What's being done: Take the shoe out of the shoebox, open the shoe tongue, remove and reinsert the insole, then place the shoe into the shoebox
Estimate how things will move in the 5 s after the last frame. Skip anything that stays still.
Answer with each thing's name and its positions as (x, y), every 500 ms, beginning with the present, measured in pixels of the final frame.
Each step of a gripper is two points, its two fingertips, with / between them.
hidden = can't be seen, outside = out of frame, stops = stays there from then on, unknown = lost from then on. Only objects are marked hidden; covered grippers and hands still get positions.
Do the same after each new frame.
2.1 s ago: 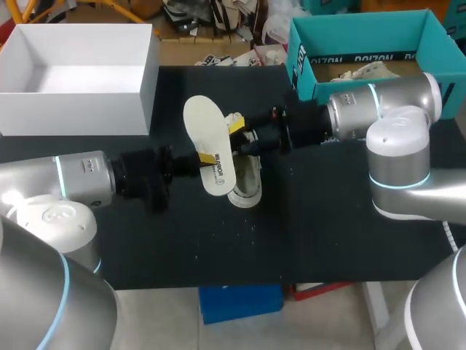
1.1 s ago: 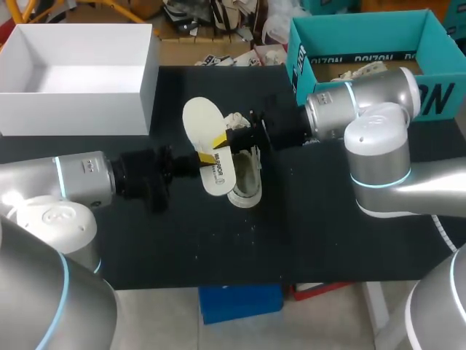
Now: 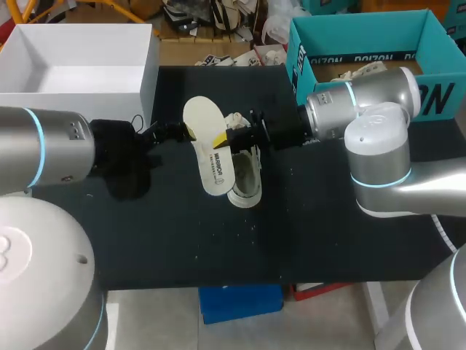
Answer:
robot's left gripper: (196, 134)/(168, 156) (210, 129)/(178, 153) (216, 123)/(180, 145) (224, 125)/(185, 147) (227, 125)/(187, 145) (234, 133)/(191, 147) (232, 107)/(191, 122) (225, 83)/(186, 97) (221, 78)/(185, 92) (227, 91)/(189, 105) (232, 122)/(191, 136)

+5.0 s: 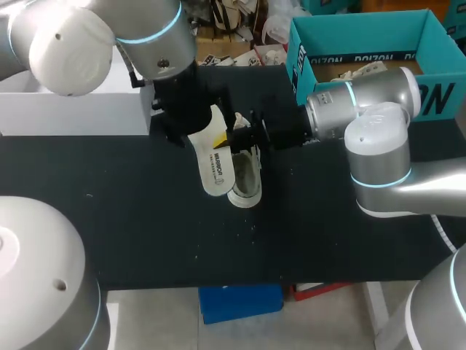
white insole: (209, 145) (209, 145) (209, 145) (209, 145) (209, 145) (209, 145) (209, 145) (209, 147) (210, 151) (205, 170) (198, 192)
robot's left gripper: (232, 124)/(192, 139) (233, 132)/(193, 152) (204, 126)/(173, 154) (190, 139)/(171, 166) (180, 146)/(178, 174) (188, 150)/(193, 177) (201, 143)/(203, 157) (212, 145)/(212, 148) (212, 148)/(212, 149) (206, 172)/(206, 173) (199, 195)/(198, 196)
robot's right gripper: (213, 147)/(213, 149) (213, 147)/(213, 149) (213, 147)/(213, 149) (213, 147)/(213, 149) (213, 147)/(213, 149) (213, 147)/(213, 149) (213, 147)/(213, 149) (213, 148)/(213, 149) (213, 148)/(213, 149) (235, 149)/(248, 167) (261, 160)/(286, 179)

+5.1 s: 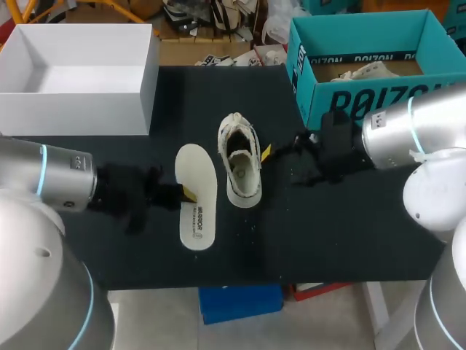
white insole: (197, 195) (196, 195) (202, 203) (209, 203) (214, 206) (218, 208) (226, 203) (223, 200) (211, 191) (194, 181) (189, 181)
robot's left gripper: (199, 197)/(198, 198) (197, 194)/(196, 195) (203, 203)/(202, 204) (210, 202)/(209, 204) (214, 202)/(213, 203) (220, 206)/(218, 207) (227, 202)/(226, 203) (228, 201)/(227, 202) (217, 191)/(216, 192) (194, 179)/(193, 180) (189, 179)/(189, 180)
robot's right gripper: (263, 160)/(288, 179) (267, 157)/(293, 177) (285, 182)/(315, 191) (293, 183)/(325, 186) (291, 194)/(325, 180) (293, 206)/(330, 188) (294, 202)/(332, 184) (295, 200)/(333, 182) (289, 187)/(325, 166) (262, 173)/(294, 149) (254, 172)/(285, 147)

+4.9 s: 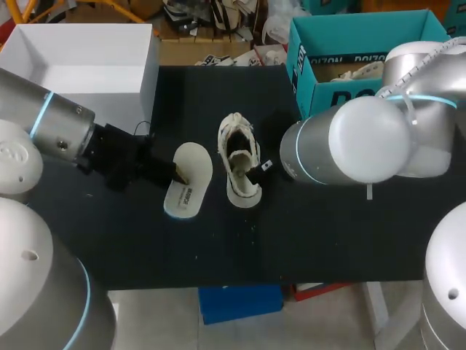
robot's right gripper: (254, 172)/(285, 148) (243, 168)/(262, 134) (235, 172)/(241, 148) (237, 165)/(239, 148) (239, 166)/(241, 150) (245, 160)/(246, 147) (246, 148)/(246, 147) (240, 136)/(240, 136) (229, 120)/(229, 120) (219, 116)/(219, 116) (218, 120)/(218, 120)

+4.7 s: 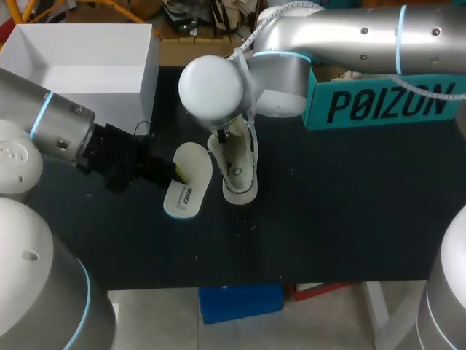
white insole: (189, 181) (189, 181) (189, 181) (189, 181) (189, 181) (189, 181) (189, 181) (189, 181) (191, 187) (193, 191) (196, 191)
robot's left gripper: (189, 179)/(188, 180) (189, 179)/(188, 180) (189, 179)/(188, 180) (189, 179)/(188, 180) (189, 179)/(188, 180) (189, 179)/(188, 180) (189, 179)/(188, 180) (189, 179)/(188, 180) (189, 179)/(188, 180) (196, 190)/(196, 191) (197, 188)/(196, 189)
robot's right gripper: (218, 118)/(218, 117) (216, 122)/(216, 122) (219, 127)/(219, 127) (223, 129)/(221, 115) (232, 125)/(231, 91) (233, 123)/(245, 89) (244, 144)/(264, 110) (257, 161)/(285, 130) (263, 183)/(298, 156) (266, 190)/(301, 162) (267, 189)/(302, 162)

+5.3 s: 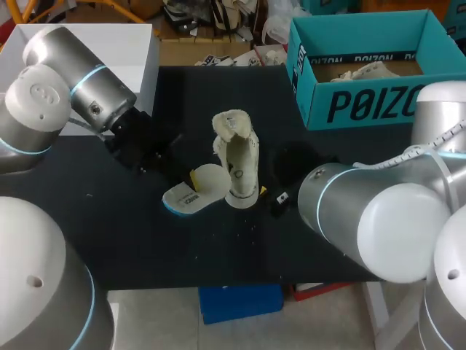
white insole: (197, 190) (211, 185) (221, 180) (226, 173) (232, 167) (235, 167) (237, 173) (238, 176) (238, 176) (239, 172) (238, 168)
robot's left gripper: (200, 187)/(199, 189) (211, 181)/(210, 182) (223, 177)/(222, 178) (229, 173)/(228, 173) (232, 166)/(231, 167) (234, 159)/(233, 160) (239, 156)/(222, 171) (235, 173)/(220, 184) (236, 178)/(223, 186) (231, 184)/(230, 185) (232, 176)/(231, 177)

